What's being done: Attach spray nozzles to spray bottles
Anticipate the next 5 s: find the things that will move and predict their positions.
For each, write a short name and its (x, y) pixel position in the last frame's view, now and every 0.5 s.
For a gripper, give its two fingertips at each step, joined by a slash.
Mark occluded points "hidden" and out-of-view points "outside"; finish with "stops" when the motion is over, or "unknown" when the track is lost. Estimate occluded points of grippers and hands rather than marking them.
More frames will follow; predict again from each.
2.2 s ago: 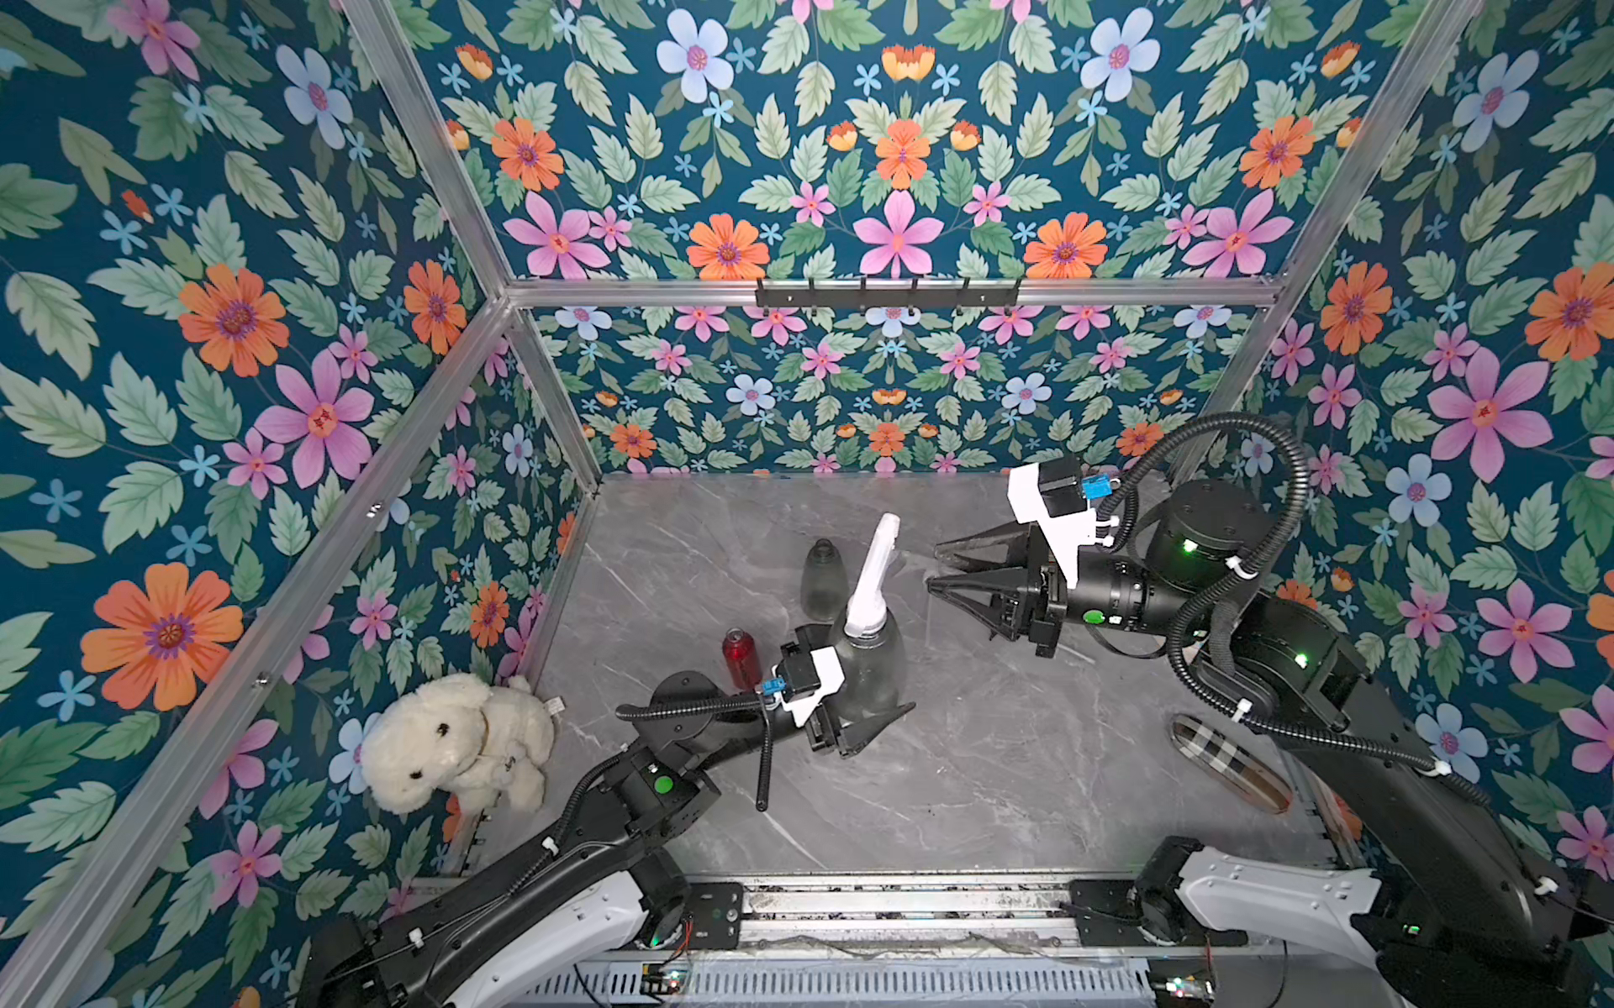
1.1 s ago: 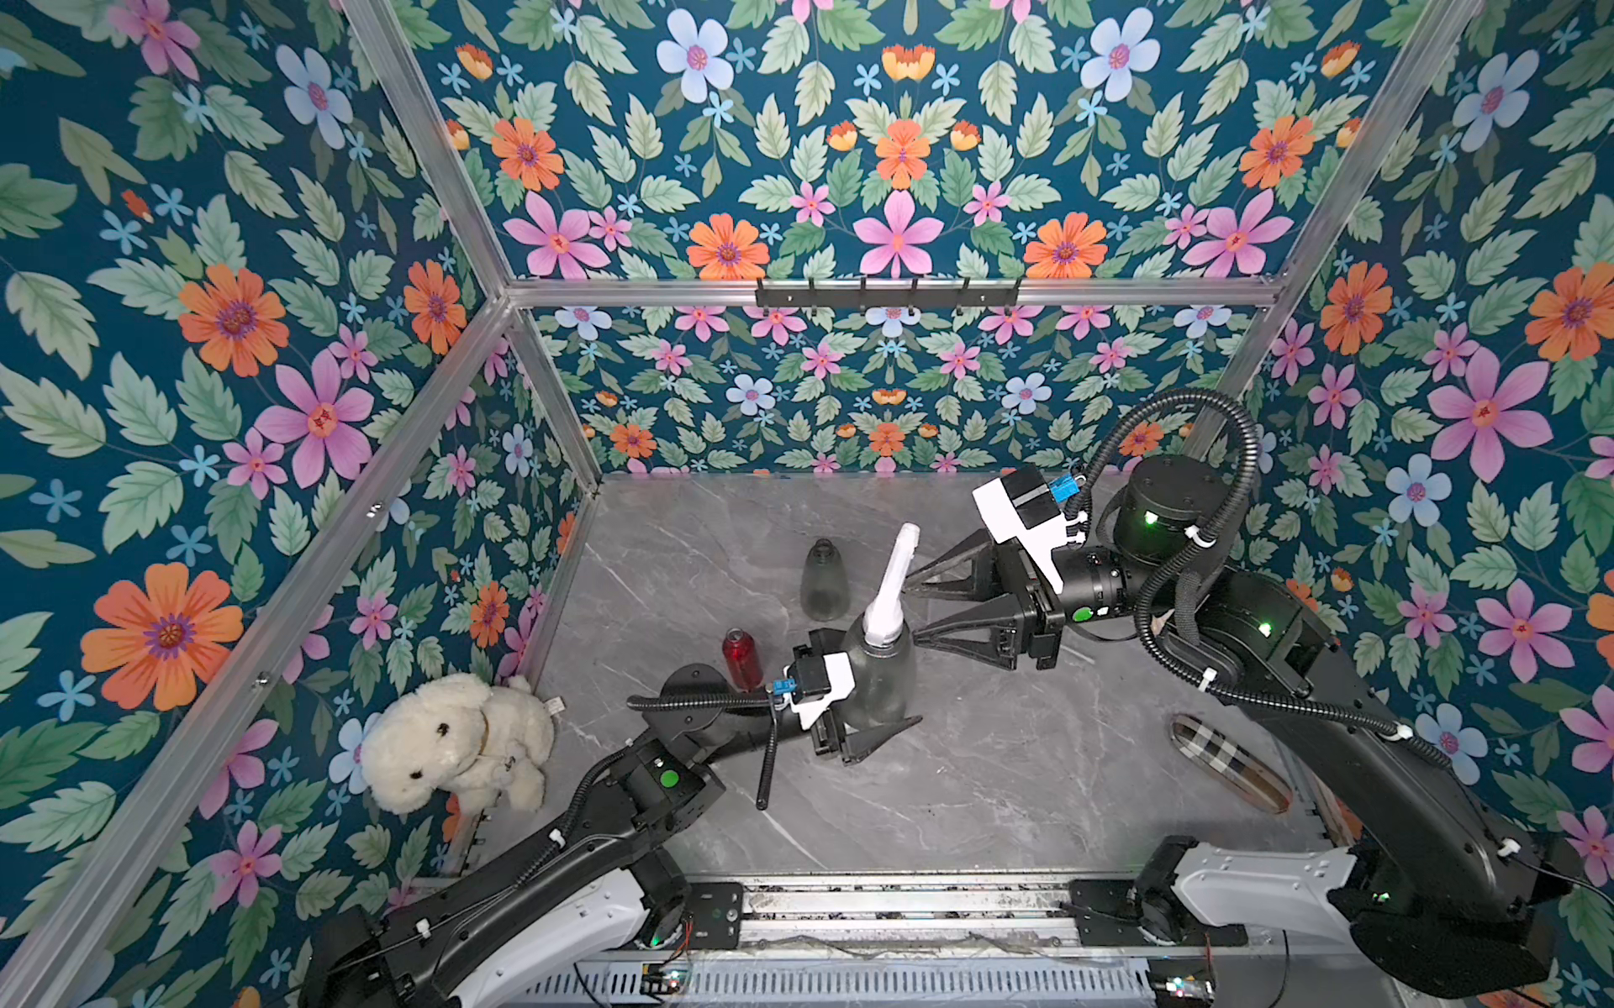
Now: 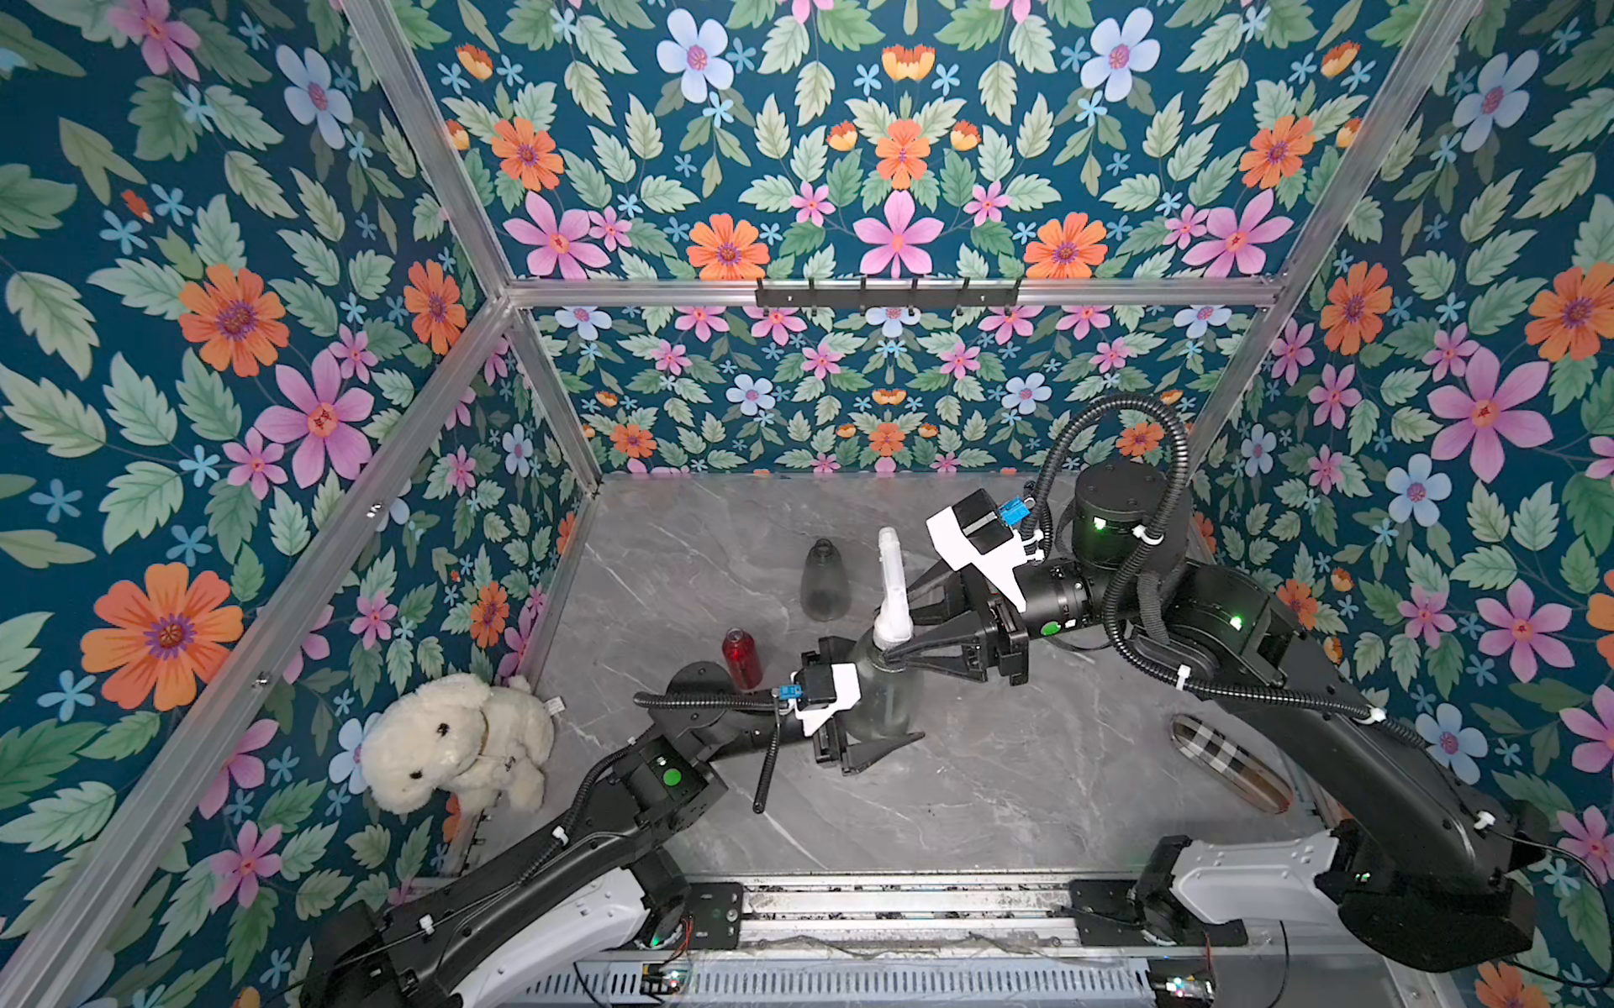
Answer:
smoky gray plastic bottle: (883, 690) (879, 689) (873, 681) (875, 670) (870, 663) (860, 648) (859, 648) (867, 648) (869, 649) (872, 656) (876, 676)
white translucent spray nozzle: (893, 595) (896, 596) (885, 588) (889, 575) (886, 574) (872, 564) (874, 566) (883, 576) (875, 578) (868, 591) (871, 612)
left gripper: (923, 733)/(885, 655) (925, 728)/(881, 652) (923, 710)/(872, 643) (925, 688)/(868, 633) (921, 681)/(862, 625) (911, 668)/(850, 611) (911, 669)/(850, 610) (918, 674)/(857, 613) (918, 674)/(859, 614) (918, 683)/(864, 621) (922, 711)/(874, 641)
right gripper: (883, 658)/(885, 607) (880, 659)/(888, 610) (859, 646)/(876, 612) (855, 638)/(886, 608) (864, 657)/(897, 610) (899, 673)/(927, 611) (934, 611)/(963, 566) (920, 574)/(942, 520) (911, 614)/(933, 554) (919, 620)/(943, 557) (912, 635)/(917, 570)

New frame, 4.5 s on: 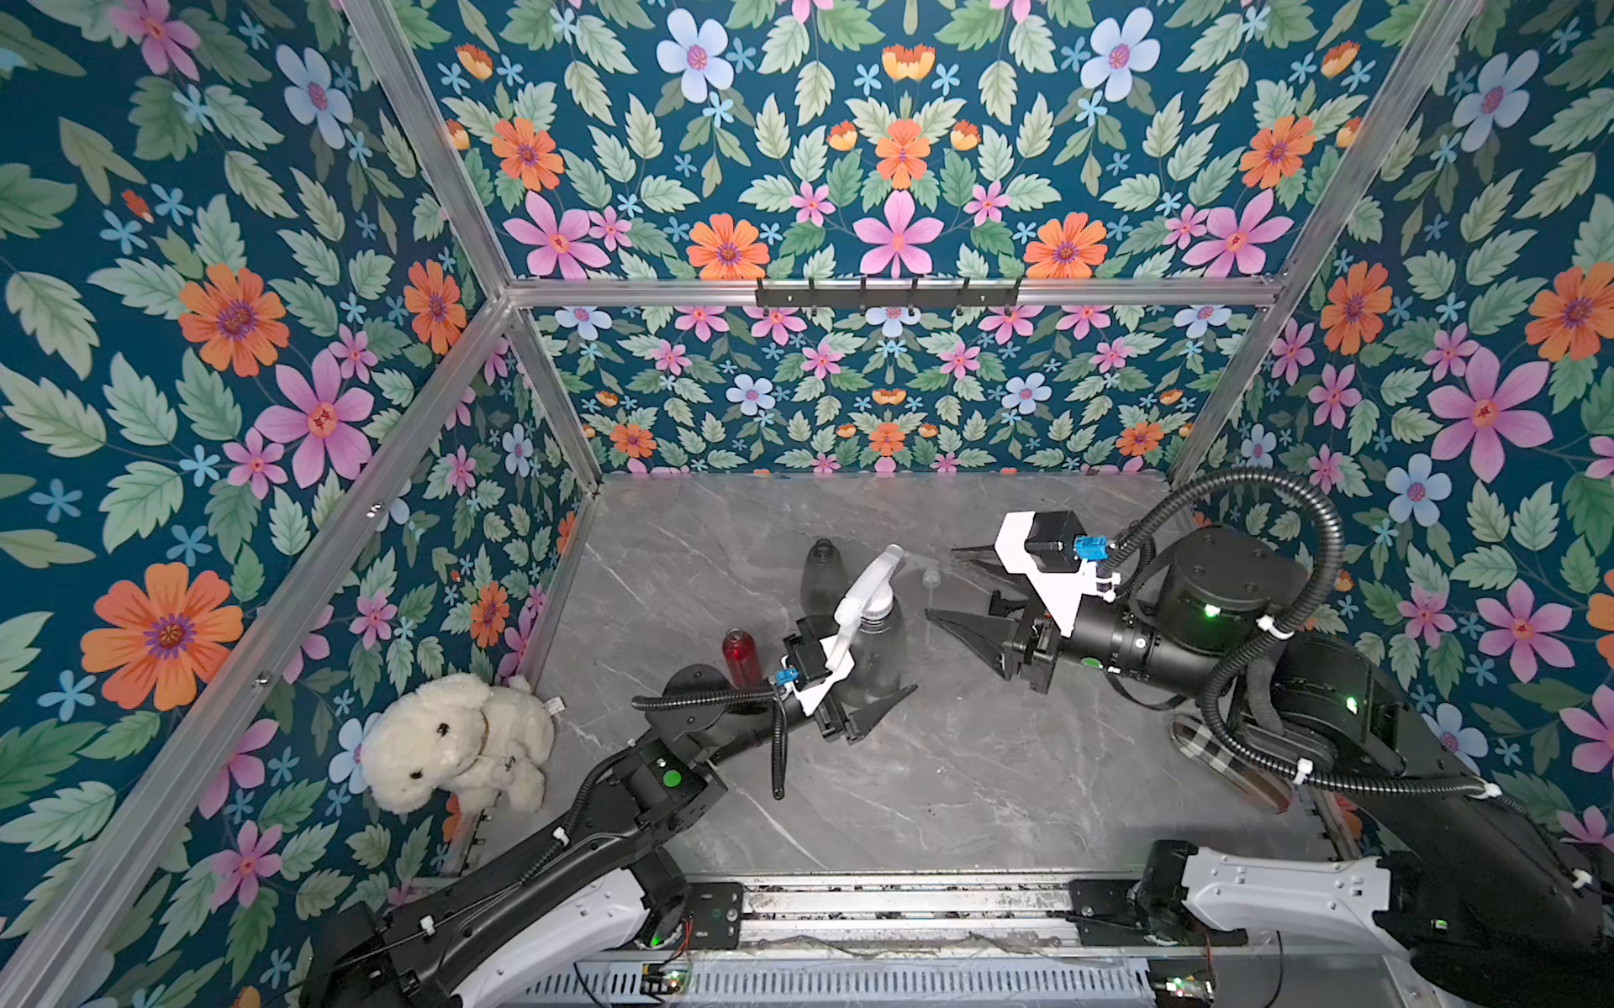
smoky gray plastic bottle: (873, 658) (876, 677) (880, 696) (882, 693) (879, 679) (863, 624) (859, 605) (863, 617) (869, 640) (882, 663) (878, 652)
white translucent spray nozzle: (868, 595) (871, 613) (876, 630) (877, 622) (869, 603) (845, 533) (846, 513) (849, 522) (858, 542) (882, 562) (876, 549)
left gripper: (918, 685)/(865, 622) (922, 713)/(874, 642) (926, 738)/(883, 661) (928, 731)/(883, 658) (927, 711)/(876, 644) (909, 644)/(848, 588) (903, 620)/(839, 571) (910, 632)/(845, 582) (919, 663)/(859, 604) (929, 699)/(879, 628) (924, 683)/(872, 617)
right gripper: (923, 612)/(948, 549) (911, 637)/(914, 572) (899, 660)/(882, 592) (884, 648)/(876, 599) (871, 631)/(877, 604) (847, 571)/(871, 548) (840, 562)/(877, 539) (887, 583)/(924, 543) (926, 597)/(942, 548) (898, 615)/(897, 565) (874, 595)/(883, 557)

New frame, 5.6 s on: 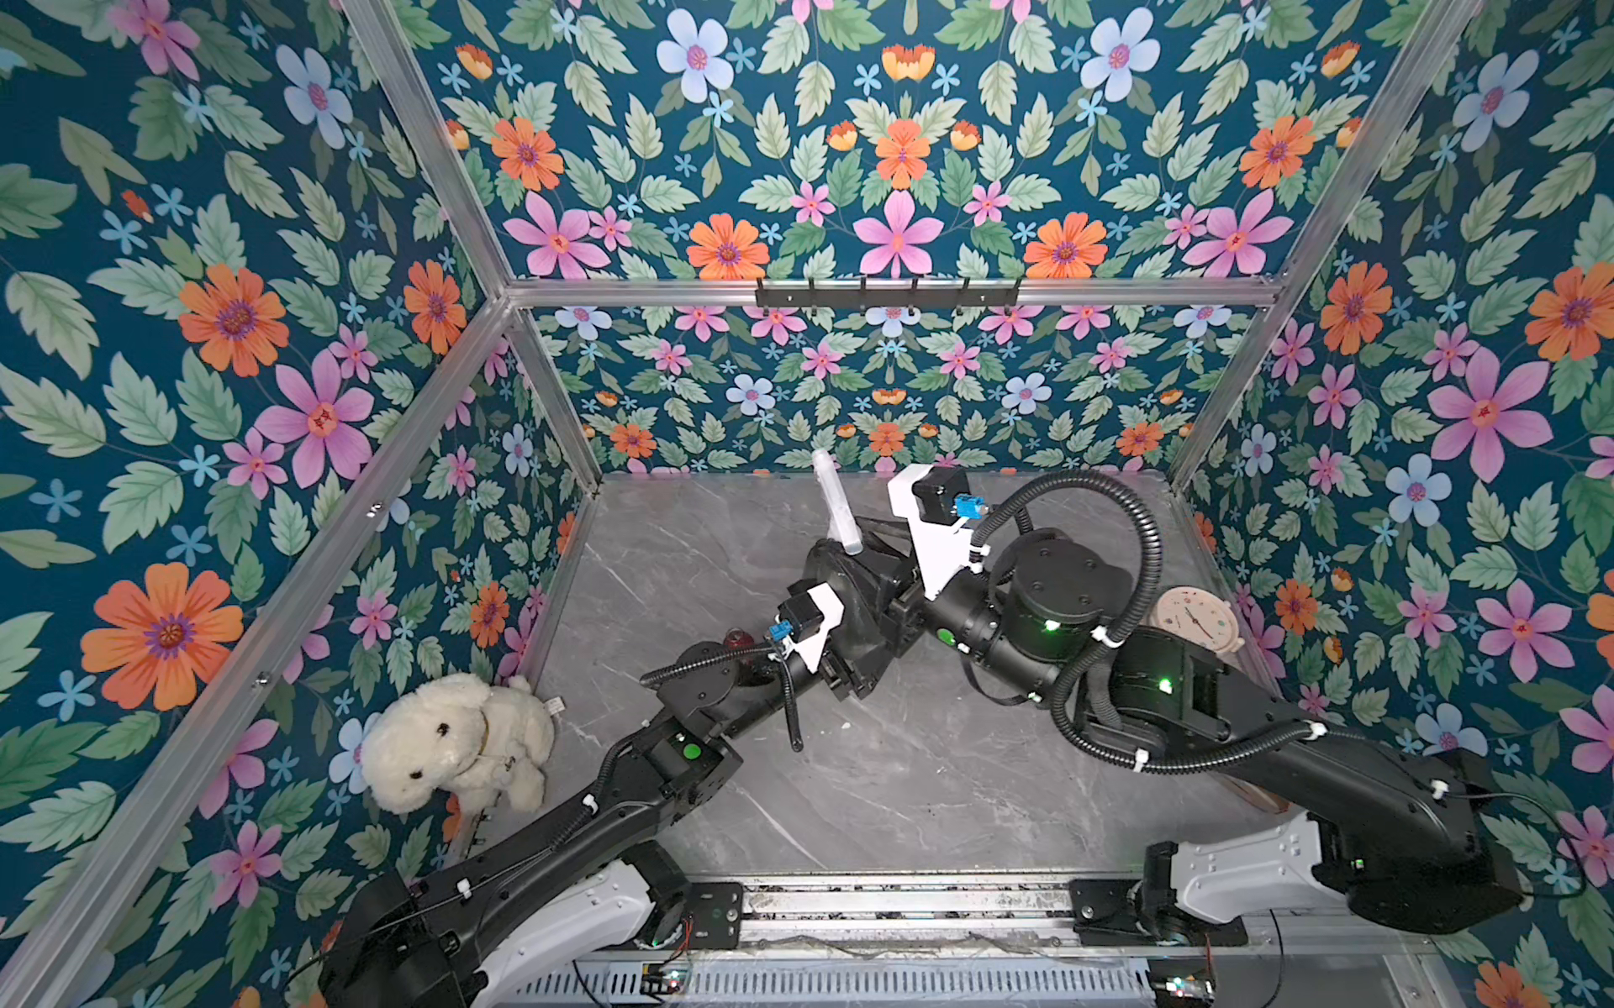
smoky gray plastic bottle: (855, 607) (853, 597) (863, 617) (877, 645) (890, 673) (890, 664) (890, 655) (886, 647) (869, 622) (855, 596) (880, 618)
white translucent spray nozzle: (837, 507) (852, 500) (871, 523) (892, 554) (913, 585) (908, 583) (903, 582) (897, 577) (866, 550) (836, 519) (866, 546)
left gripper: (903, 625)/(837, 572) (899, 612)/(835, 564) (907, 640)/(851, 584) (919, 678)/(870, 612) (931, 716)/(890, 640) (932, 704)/(888, 630) (933, 693)/(885, 620) (931, 686)/(880, 614) (918, 650)/(859, 588) (900, 612)/(840, 563) (926, 656)/(871, 587)
right gripper: (835, 554)/(857, 522) (826, 565)/(872, 536) (849, 561)/(889, 530) (880, 554)/(906, 518) (910, 547)/(923, 507) (900, 576)/(909, 530) (890, 605)/(895, 554) (882, 592)/(888, 556) (858, 567)/(872, 538) (835, 546)/(866, 519) (904, 558)/(928, 510)

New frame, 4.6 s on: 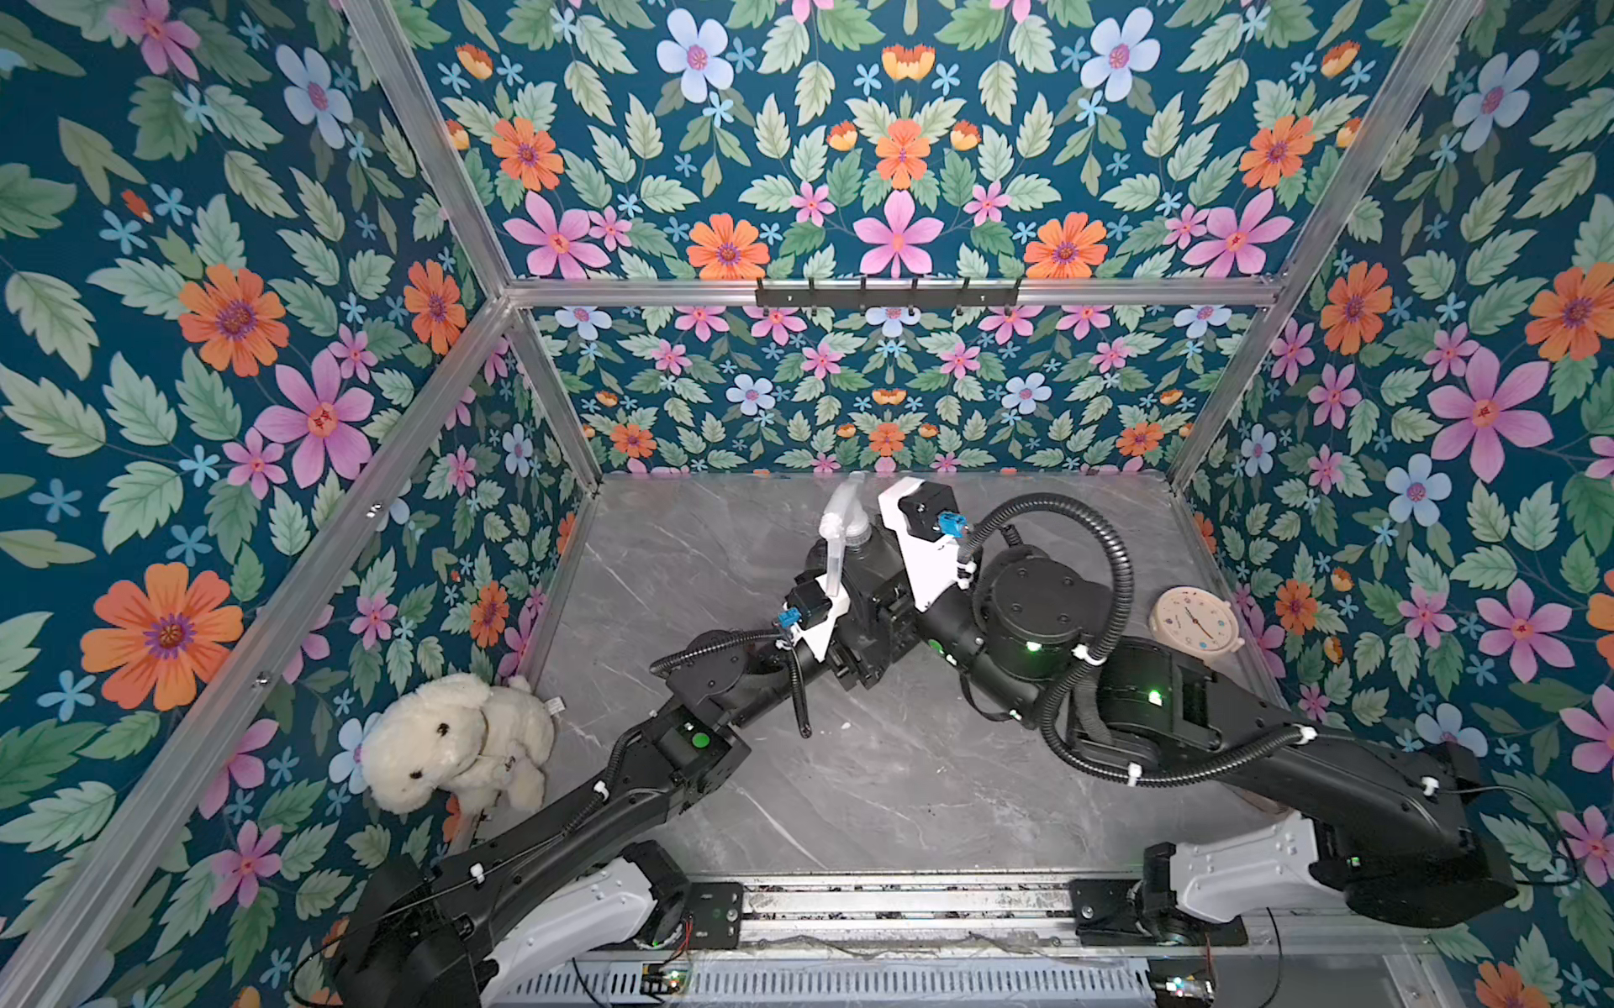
smoky gray plastic bottle: (860, 600) (885, 622) (895, 655) (884, 639) (867, 606) (857, 571) (861, 571) (860, 570) (862, 570) (864, 565) (878, 549)
white translucent spray nozzle: (842, 522) (873, 552) (888, 575) (862, 556) (850, 525) (857, 498) (866, 504) (873, 509) (875, 511) (879, 510) (887, 497)
left gripper: (905, 617)/(845, 567) (931, 665)/(878, 592) (936, 701)/(893, 620) (931, 669)/(879, 604) (913, 623)/(854, 575) (895, 586)/(834, 545) (899, 584)/(834, 552) (895, 575)/(827, 554) (895, 575)/(829, 548) (899, 575)/(832, 549) (877, 585)/(800, 561)
right gripper: (837, 554)/(875, 524) (920, 559)/(941, 507) (893, 602)/(903, 547) (866, 574)/(882, 531) (846, 545)/(870, 517) (865, 563)/(899, 531) (883, 541)/(925, 508) (868, 471)/(903, 461) (868, 498)/(894, 488) stops

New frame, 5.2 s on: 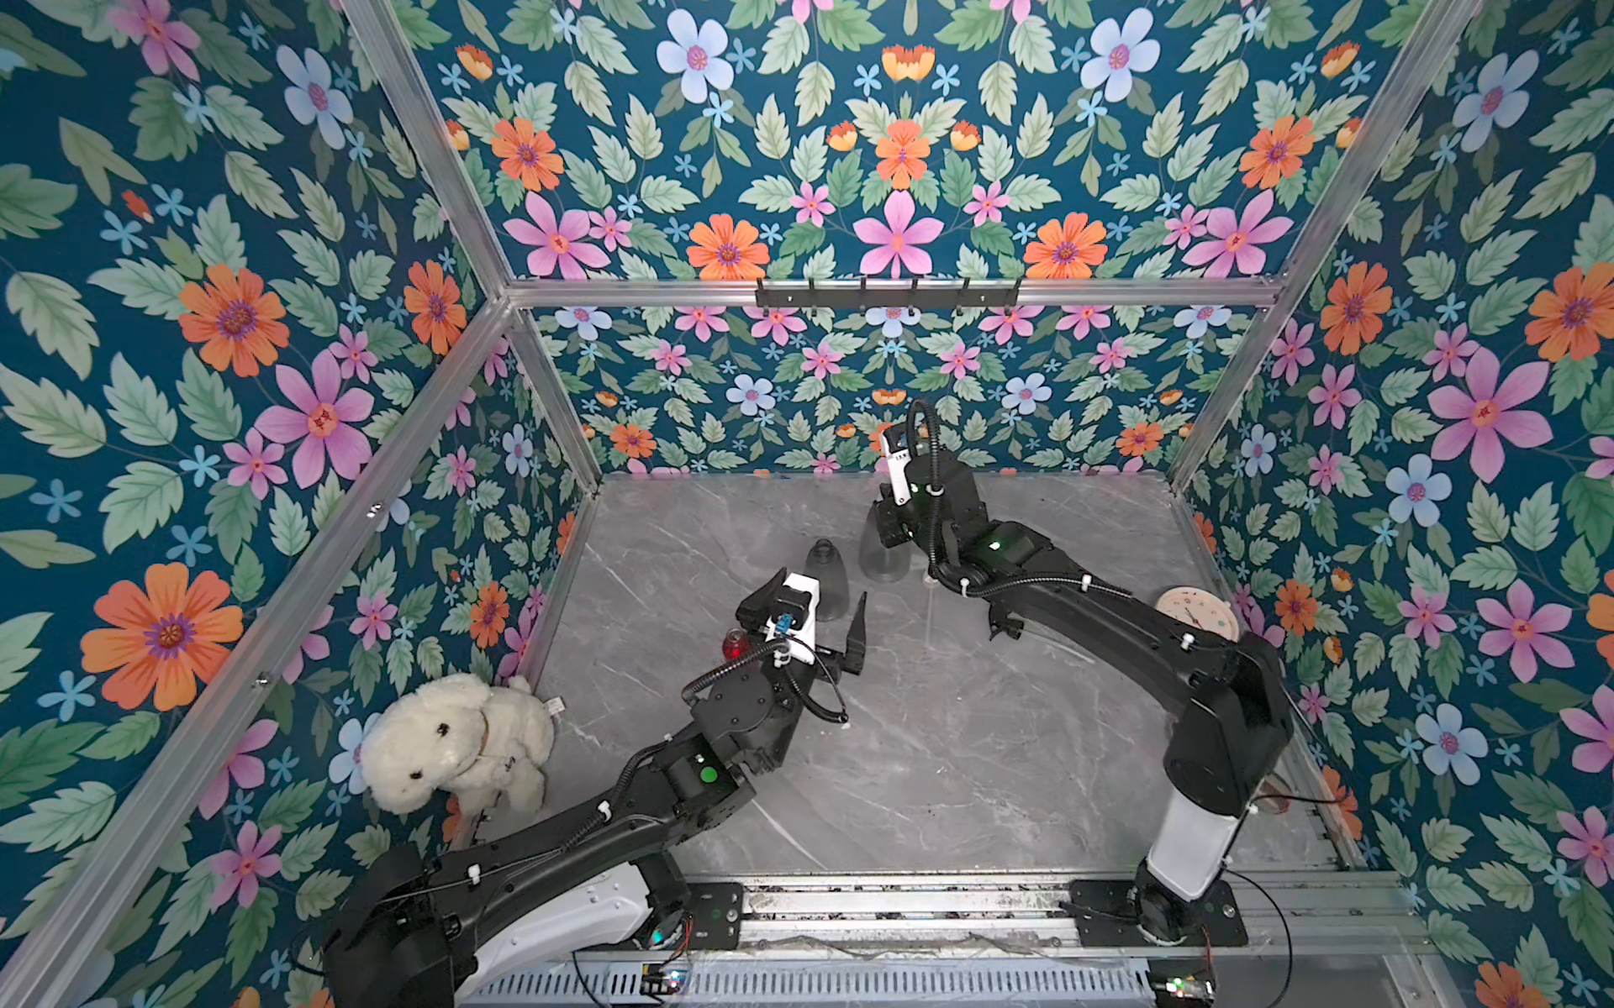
smoky gray plastic bottle: (885, 542) (885, 585) stops
smoky gray plastic bottle: (825, 582) (825, 582) (815, 580) (815, 580) (815, 580) (815, 580) (815, 580) (815, 580) (815, 580) (804, 580) (807, 554)
left gripper: (865, 590)/(784, 567) (852, 595)/(774, 577) (842, 590)/(762, 575) (830, 585)/(744, 577) (794, 577)/(699, 580) stops
right gripper: (878, 507)/(900, 499) (880, 547)/(903, 539) (863, 549)/(890, 542) (865, 544)/(895, 539) (784, 514)/(825, 509) (787, 537)/(827, 532) (787, 541)/(827, 536) (792, 547)/(824, 542) (799, 549)/(822, 544) (789, 549)/(812, 544) (797, 524)/(820, 517)

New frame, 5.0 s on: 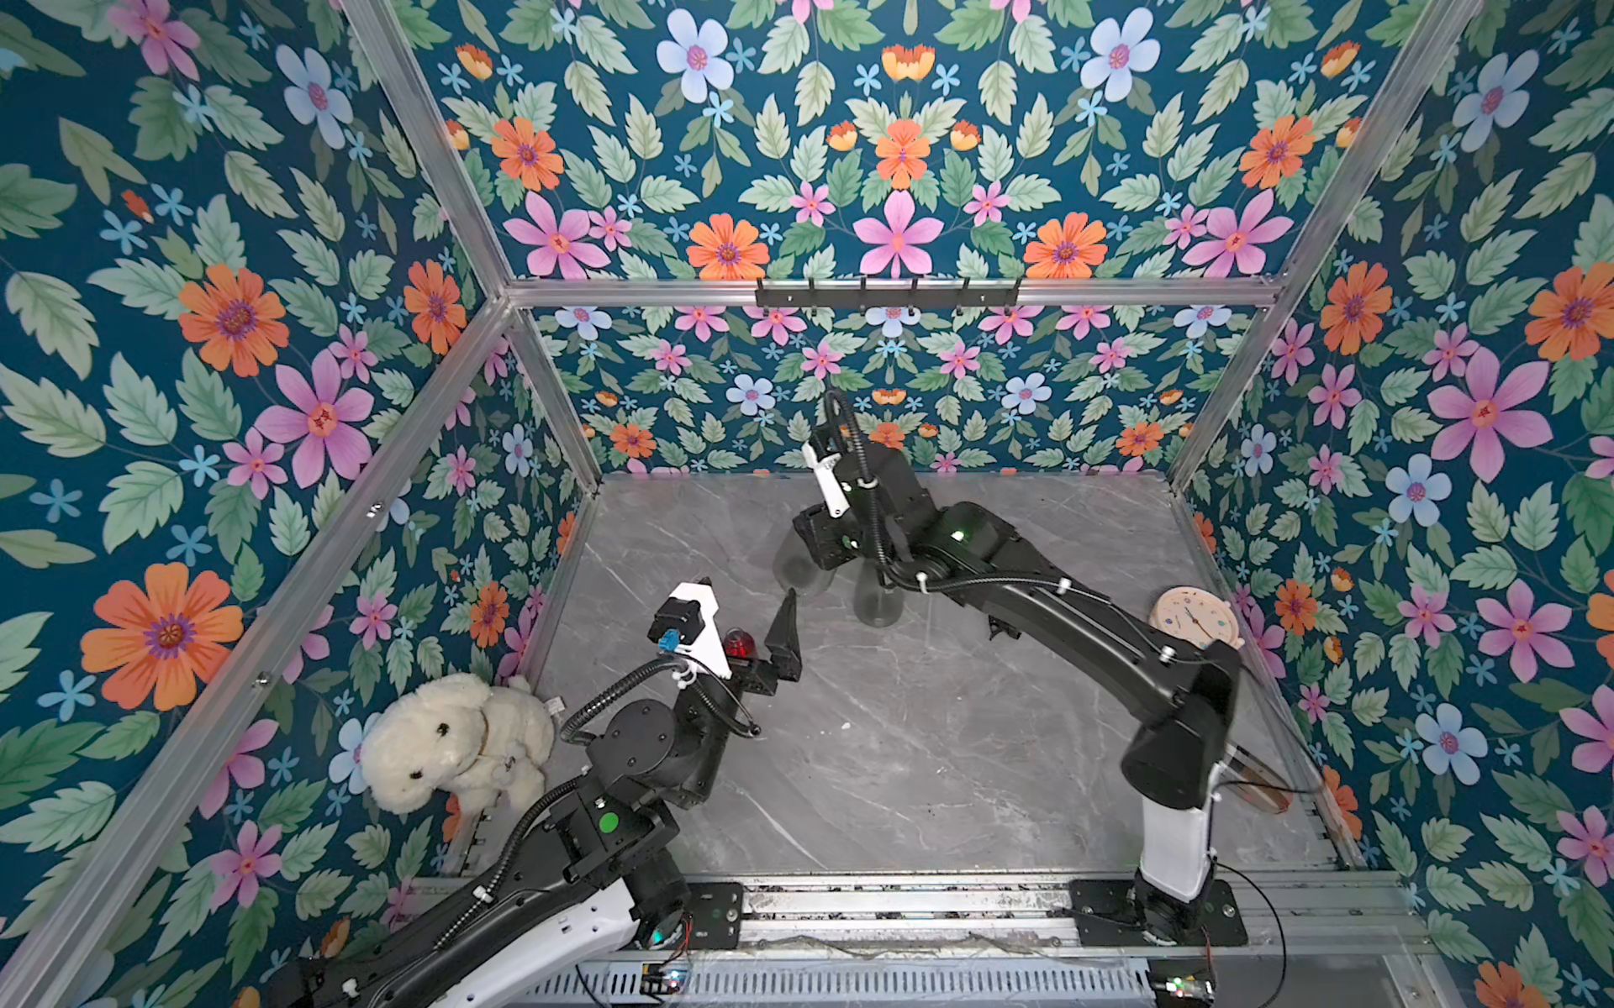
smoky gray plastic bottle: (807, 554) (908, 613) (922, 653) (902, 656) (894, 651) (885, 633) (864, 622) stops
white translucent spray nozzle: (933, 577) (933, 577) (933, 577) (933, 577) (933, 577) (933, 577) (933, 577) (933, 577) (933, 577) (933, 577) (967, 512)
left gripper: (792, 587)/(696, 587) (891, 669)/(826, 608) (929, 702)/(879, 622) (933, 700)/(885, 621) (929, 689)/(882, 624) (917, 683)/(866, 619) (902, 675)/(849, 617) stops
right gripper: (797, 524)/(820, 517) (904, 575)/(927, 559) (915, 615)/(938, 591) (895, 616)/(919, 591) (903, 594)/(933, 570) (967, 527)/(1006, 507) (962, 550)/(978, 527) (918, 552)/(936, 527) (915, 570)/(928, 544) (923, 577)/(933, 559) (966, 519)/(976, 502)

